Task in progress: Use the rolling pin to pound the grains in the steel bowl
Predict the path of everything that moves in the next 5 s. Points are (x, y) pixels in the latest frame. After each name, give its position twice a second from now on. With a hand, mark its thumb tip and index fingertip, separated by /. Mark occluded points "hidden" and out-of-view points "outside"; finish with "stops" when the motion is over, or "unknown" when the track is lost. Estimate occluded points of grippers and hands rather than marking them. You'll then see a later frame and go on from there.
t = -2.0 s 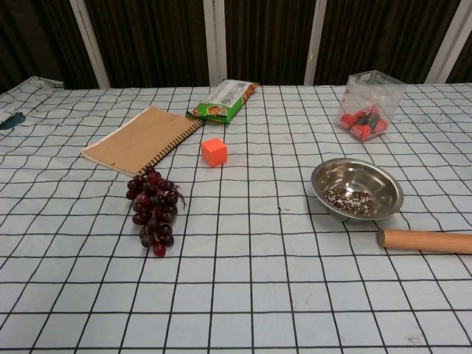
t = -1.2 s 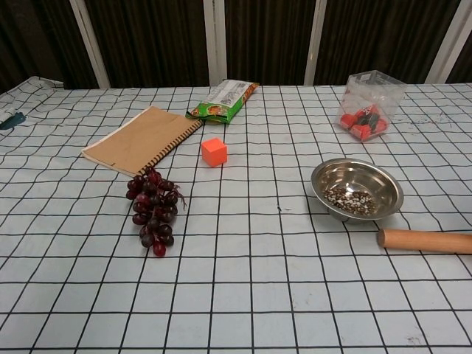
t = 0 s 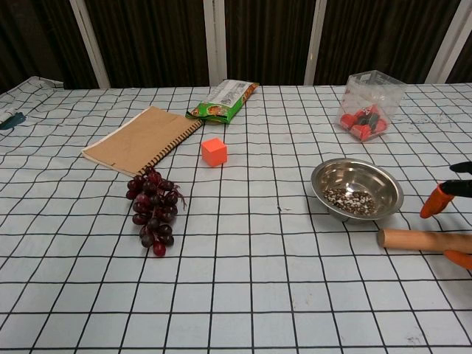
wooden rolling pin: (451, 243) (451, 243) (451, 243) (454, 246) (458, 236) (462, 171) (466, 55) (462, 49) (446, 42) (423, 47) (416, 58)
robot hand with orange fingertips: (445, 253)/(422, 216) (434, 257)/(417, 228) (431, 261)/(415, 232) (431, 257)/(425, 237) (441, 245)/(438, 225) (450, 182)/(450, 159) (459, 66)/(469, 49) (471, 10)/(463, 10) outside (451, 0)/(435, 0) (445, 1)/(425, 12)

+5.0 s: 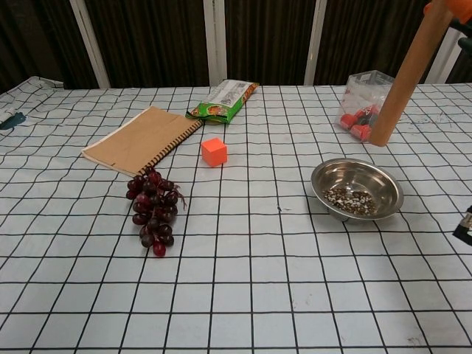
wooden rolling pin: (417, 58) (414, 72) (412, 82) (408, 90) (400, 101) (395, 114) (394, 123) (395, 104) (389, 103) (385, 116) (386, 122)
robot hand with orange fingertips: (445, 0)/(426, 11) (443, 12)/(423, 30) (434, 29)/(417, 47) (418, 52)/(405, 67) (406, 70)/(395, 82) (399, 85)/(389, 96) (399, 94)/(388, 104) (399, 76)/(389, 85) (392, 75)/(383, 84) (388, 88)/(380, 97) (388, 96)/(381, 104)

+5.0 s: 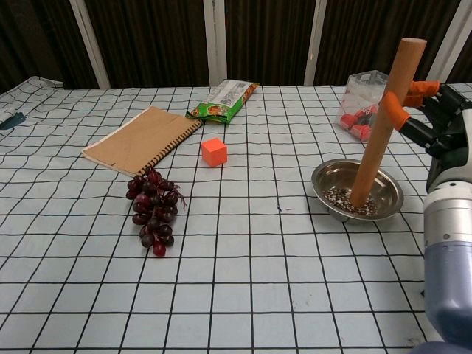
wooden rolling pin: (386, 122) (381, 97) (375, 119) (374, 124) (379, 80) (428, 46) (469, 21) (466, 152) (462, 216) (461, 226) (463, 232)
robot hand with orange fingertips: (388, 96)/(381, 104) (382, 69)/(375, 77) (376, 92)/(370, 100) (374, 96)/(368, 103) (380, 54)/(371, 65) (431, 0)/(419, 1) outside outside (471, 237)/(463, 215) (471, 242)/(464, 219) (471, 248)/(468, 222)

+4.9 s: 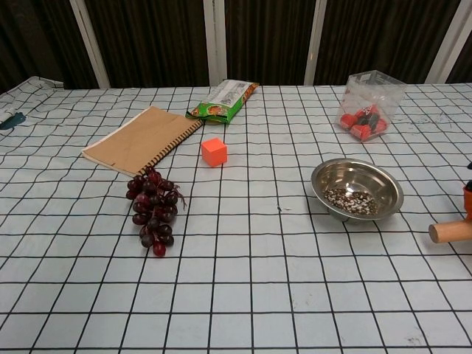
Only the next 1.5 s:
robot hand with orange fingertips: (471, 247)/(468, 223) (471, 252)/(466, 220) (471, 218)/(450, 167) outside

